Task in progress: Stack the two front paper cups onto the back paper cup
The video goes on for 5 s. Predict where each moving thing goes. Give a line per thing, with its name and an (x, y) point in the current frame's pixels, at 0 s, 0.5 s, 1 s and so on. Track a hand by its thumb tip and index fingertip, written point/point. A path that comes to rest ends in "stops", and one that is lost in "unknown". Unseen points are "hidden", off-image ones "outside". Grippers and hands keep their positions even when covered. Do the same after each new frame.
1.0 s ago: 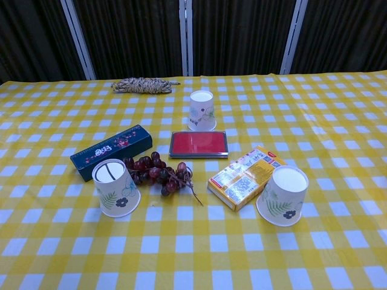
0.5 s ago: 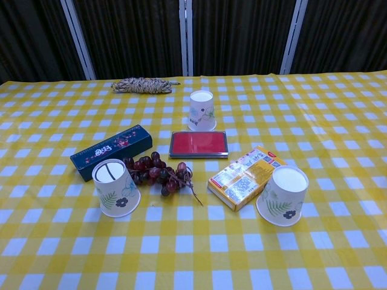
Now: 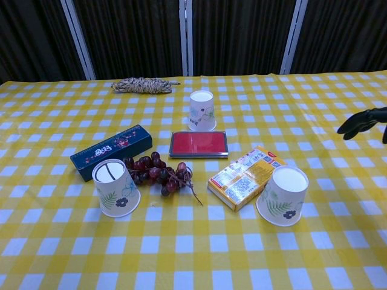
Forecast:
white floral paper cup: (282, 196) (282, 196) (282, 196) (279, 173) (275, 122) (232, 78) (208, 76) (204, 81) (202, 99) (201, 106) (201, 106)
right robot hand: (386, 184)/(339, 132) (345, 199)/(291, 148) (299, 198)/(259, 163) (289, 176)/(261, 152) (281, 122)/(259, 103) (232, 72)/(221, 51) (206, 69)/(199, 50) (201, 74)/(194, 58) (206, 82)/(193, 45) (283, 79)/(255, 21) (353, 30)/(339, 0)

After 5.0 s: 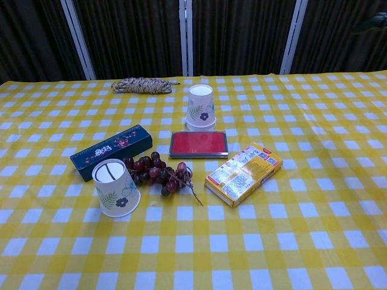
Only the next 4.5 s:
floral paper cup with black line: (116, 188) (116, 188) (116, 188) (114, 190) (120, 159) (152, 91) (186, 69) (197, 73) (201, 103) (201, 103)
left robot hand: outside (65, 174)/(120, 118) (93, 193)/(145, 147) (99, 195)/(127, 167) (107, 164)/(128, 135) (145, 91)/(157, 64) (184, 66)/(192, 42) (195, 71)/(202, 47) (195, 69)/(216, 18) (127, 64)/(142, 5)

